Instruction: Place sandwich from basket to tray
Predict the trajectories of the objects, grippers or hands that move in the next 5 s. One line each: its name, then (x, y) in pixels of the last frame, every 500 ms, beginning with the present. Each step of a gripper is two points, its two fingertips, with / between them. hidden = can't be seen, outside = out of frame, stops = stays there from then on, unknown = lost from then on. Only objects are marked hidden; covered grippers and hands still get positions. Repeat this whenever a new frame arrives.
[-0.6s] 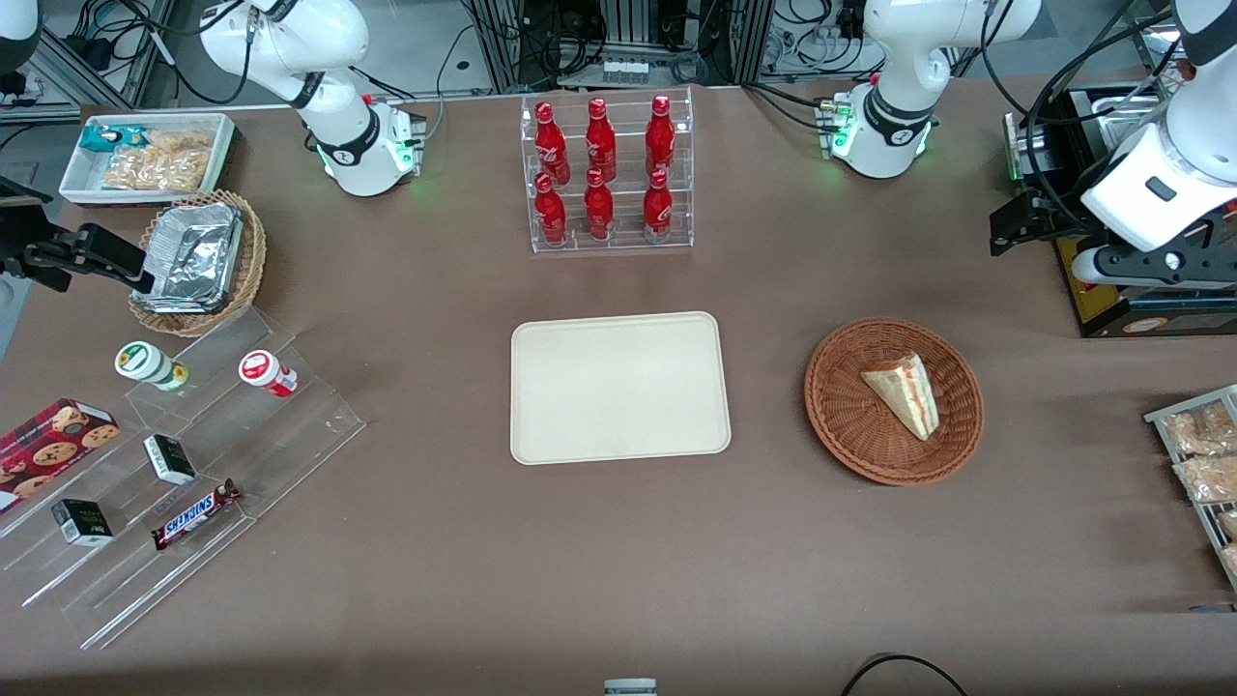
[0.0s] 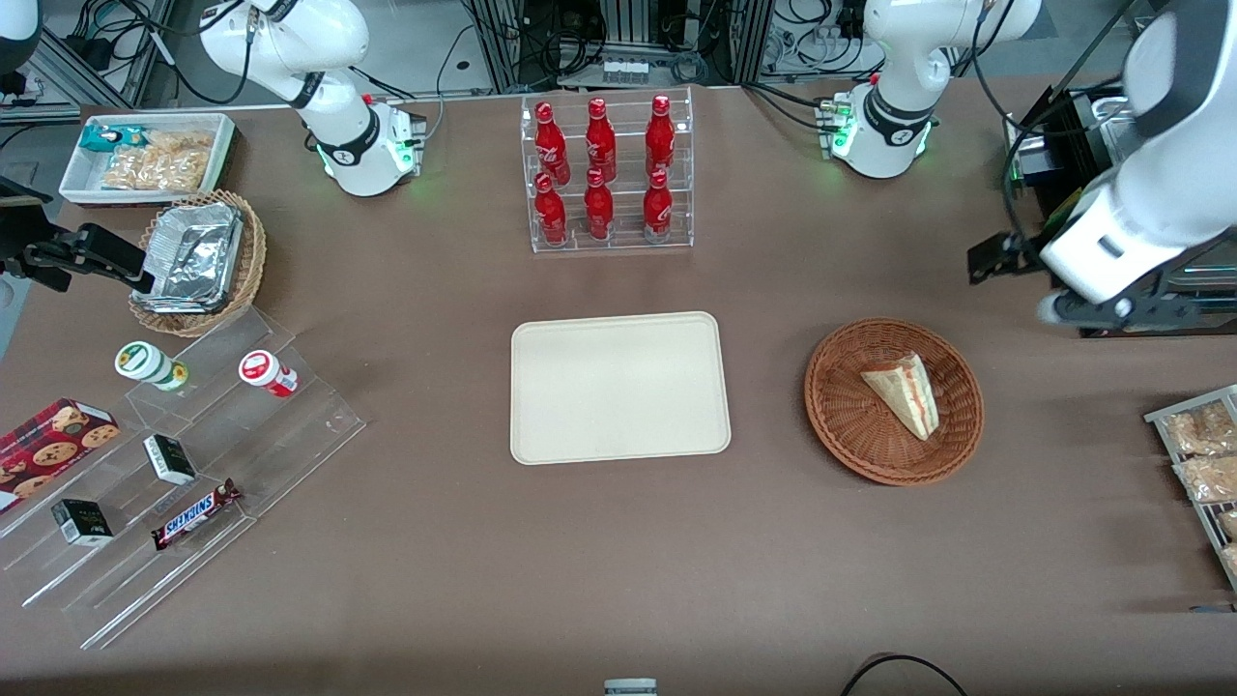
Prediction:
triangular sandwich: (904, 392) (904, 392) (904, 392) (904, 392) (904, 392) (906, 394) (853, 396) (747, 394) (662, 386) (624, 383) (624, 383)
gripper: (975, 278)/(1049, 281) (926, 332)/(989, 334) (911, 359)/(963, 342) (903, 379)/(943, 347) (890, 389)/(923, 358) (902, 386)/(912, 377) (865, 368)/(874, 365) (747, 364)/(756, 362) (656, 363)/(664, 361) (623, 359)/(630, 357) (602, 366)/(642, 356)

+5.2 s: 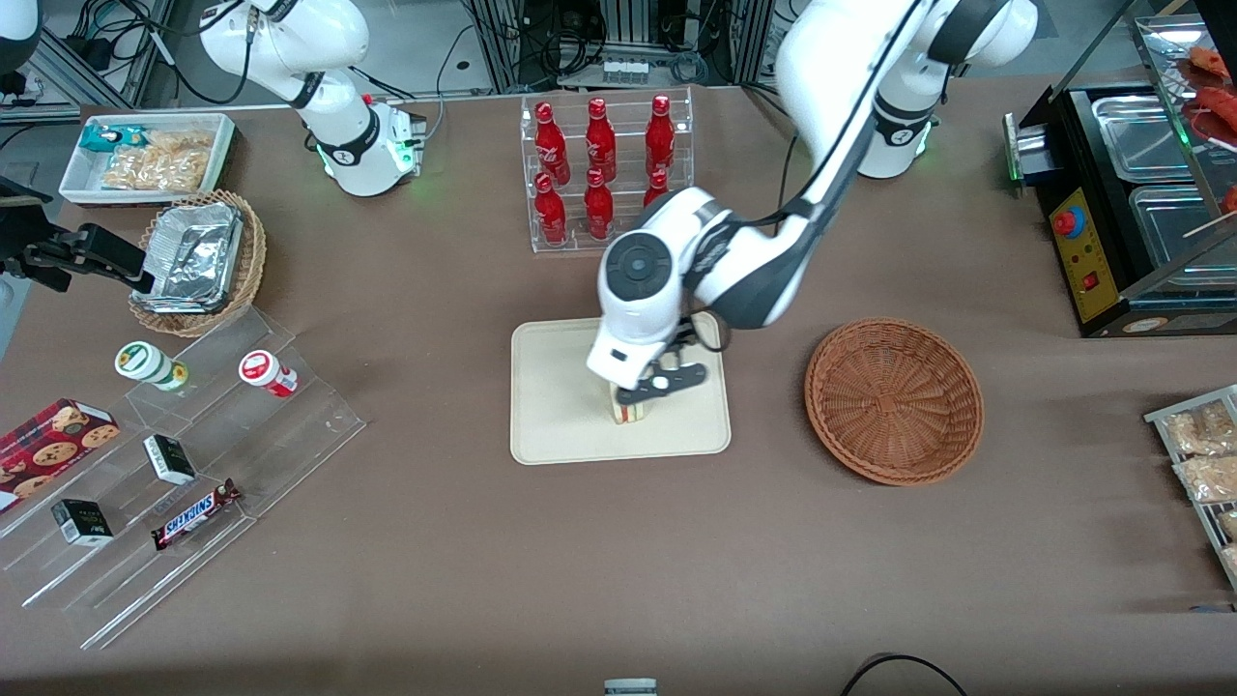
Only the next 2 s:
gripper: (622, 370)/(676, 353) (711, 400)/(766, 376) (799, 384)/(860, 363) (904, 326)/(975, 320) (1004, 271)/(1084, 275)

